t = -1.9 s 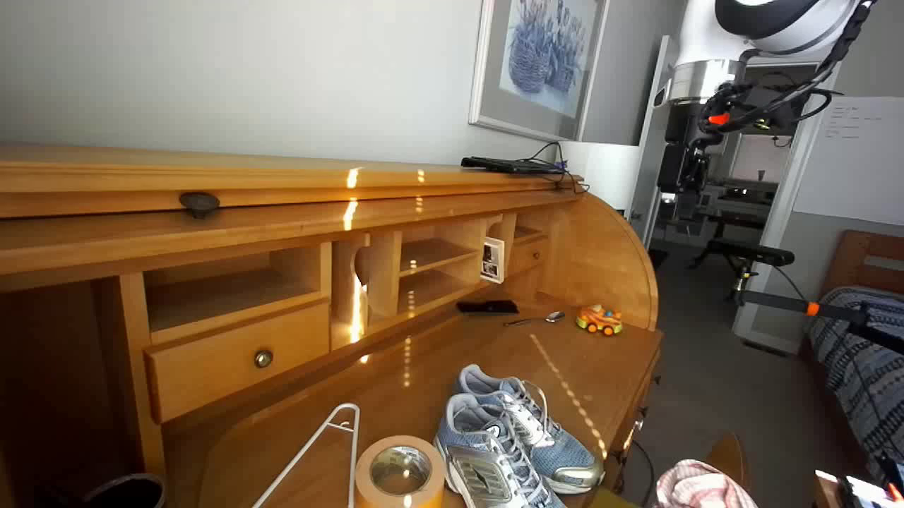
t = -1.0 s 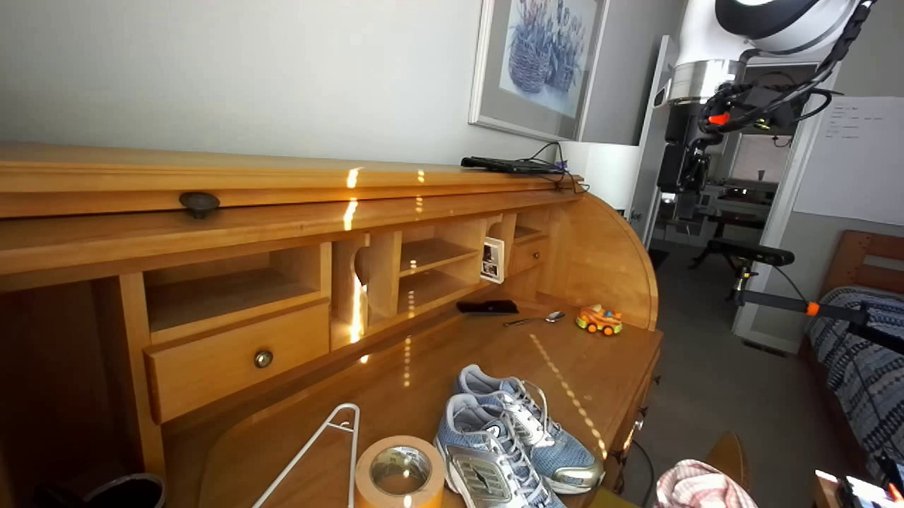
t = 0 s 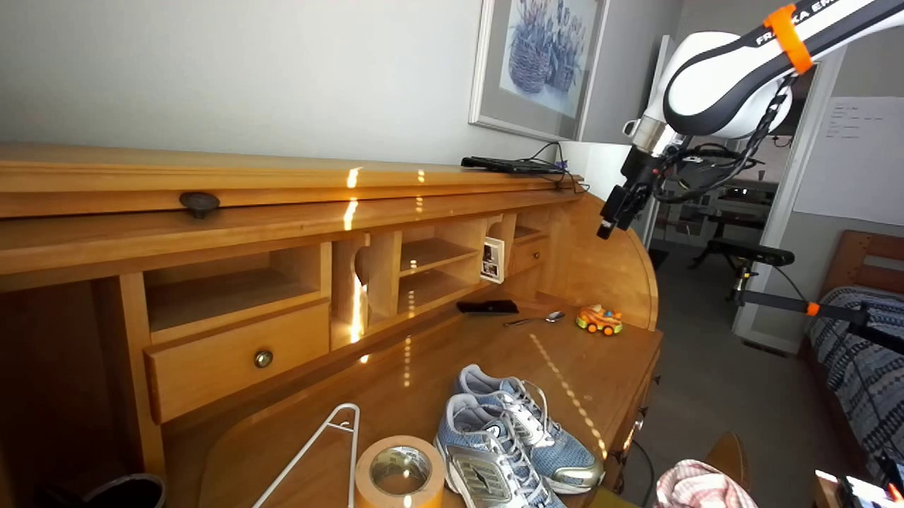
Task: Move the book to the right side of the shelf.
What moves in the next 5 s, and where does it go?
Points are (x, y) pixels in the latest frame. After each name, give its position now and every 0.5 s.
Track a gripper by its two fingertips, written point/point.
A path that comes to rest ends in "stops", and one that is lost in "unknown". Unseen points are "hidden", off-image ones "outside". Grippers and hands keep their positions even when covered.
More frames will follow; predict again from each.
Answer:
gripper: (621, 228)/(603, 237) (597, 240)/(582, 252) (587, 249)/(572, 261) (581, 245)/(568, 257) (572, 245)/(561, 254) (561, 256)/(551, 266) (539, 255)/(529, 265) (531, 255)/(523, 266) (531, 254)/(522, 265) (531, 251)/(520, 259) (526, 261)/(516, 271)

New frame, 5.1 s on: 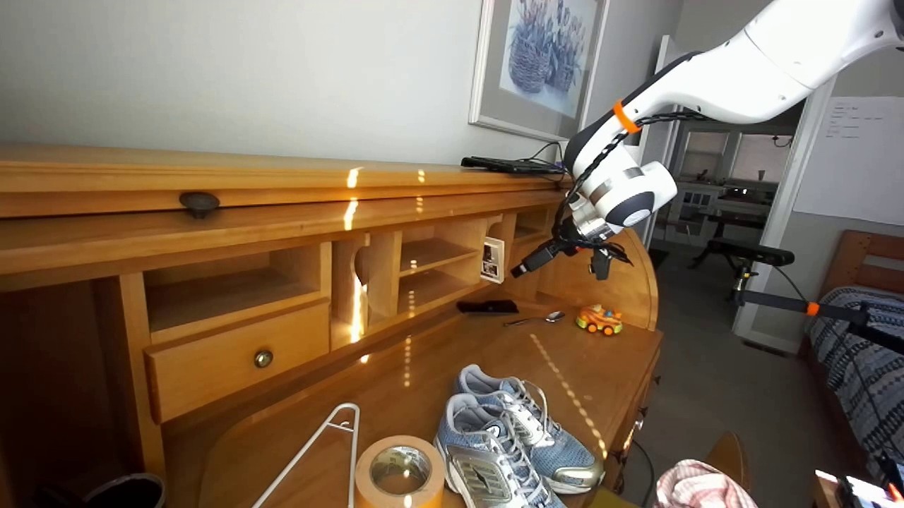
white paperback book: (472, 257) (472, 257) (472, 257) (472, 257) (472, 257) (472, 257) (475, 255) (482, 254) (493, 254) (505, 250) (517, 247)
gripper: (523, 265)/(514, 275) (512, 271)/(505, 284) (508, 264)/(500, 278) (504, 259)/(495, 273) (498, 258)/(489, 271) (491, 262)/(487, 267) (496, 259)/(493, 261) (504, 259)/(501, 262) (515, 259)/(513, 261) (528, 259)/(526, 261) (540, 251)/(538, 253)

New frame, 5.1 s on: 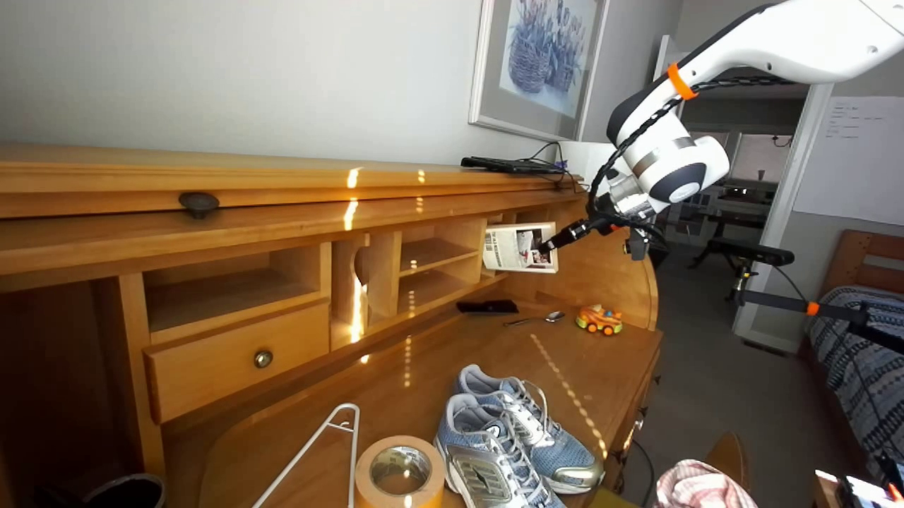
white paperback book: (518, 247) (536, 246) (548, 240) (545, 243) (536, 245) (526, 247) (517, 248) (506, 248) (500, 249) (495, 250) (490, 251)
gripper: (543, 250)/(540, 252) (562, 248)/(560, 250) (572, 243)/(570, 244) (569, 247)/(566, 248) (560, 244)/(558, 246) (548, 248)/(545, 249) (538, 252)/(535, 254) (525, 252)/(522, 253) (517, 252)/(515, 254) (513, 258)/(510, 259) (508, 258)/(505, 260)

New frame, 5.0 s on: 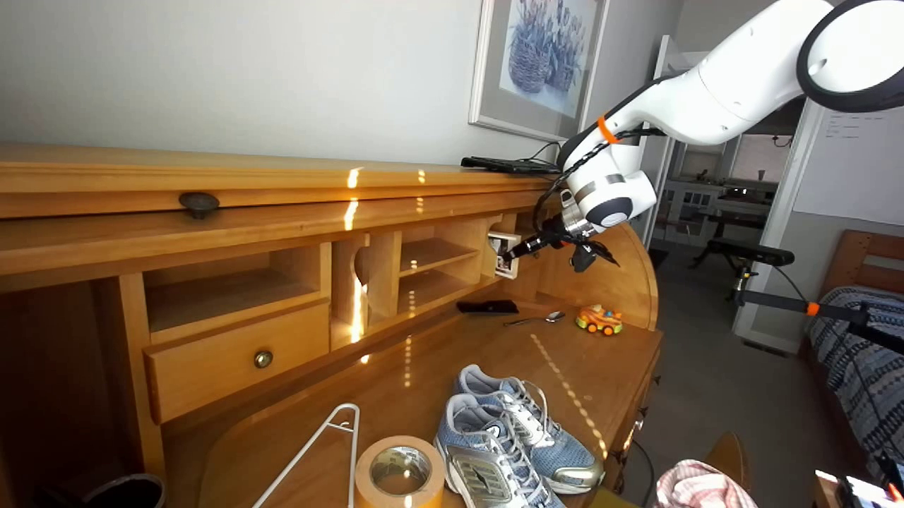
gripper: (508, 258)/(505, 260) (505, 258)/(502, 260) (504, 259)/(501, 260) (501, 257)/(493, 262) (504, 256)/(501, 258) (508, 247)/(498, 253) (519, 240)/(503, 248) (524, 239)/(512, 245) (527, 249)/(525, 250) (526, 254)/(526, 254) (519, 253)/(519, 253)

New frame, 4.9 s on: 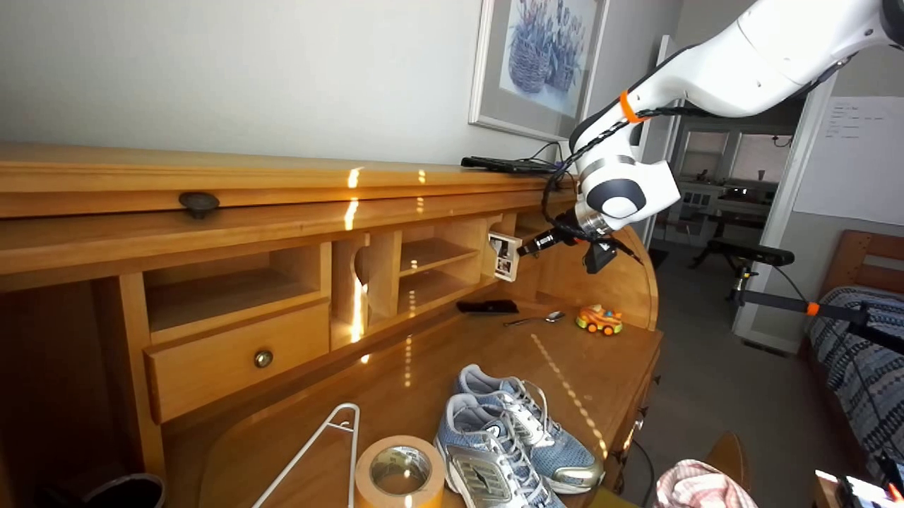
gripper: (520, 253)/(520, 253) (514, 254)/(514, 254) (516, 251)/(515, 251) (517, 250)/(517, 250) (518, 250)/(518, 250) (515, 250)/(515, 250) (522, 259)/(522, 259) (538, 261)/(532, 263) (559, 271)/(542, 272) (569, 263)/(547, 256) (585, 255)/(565, 249)

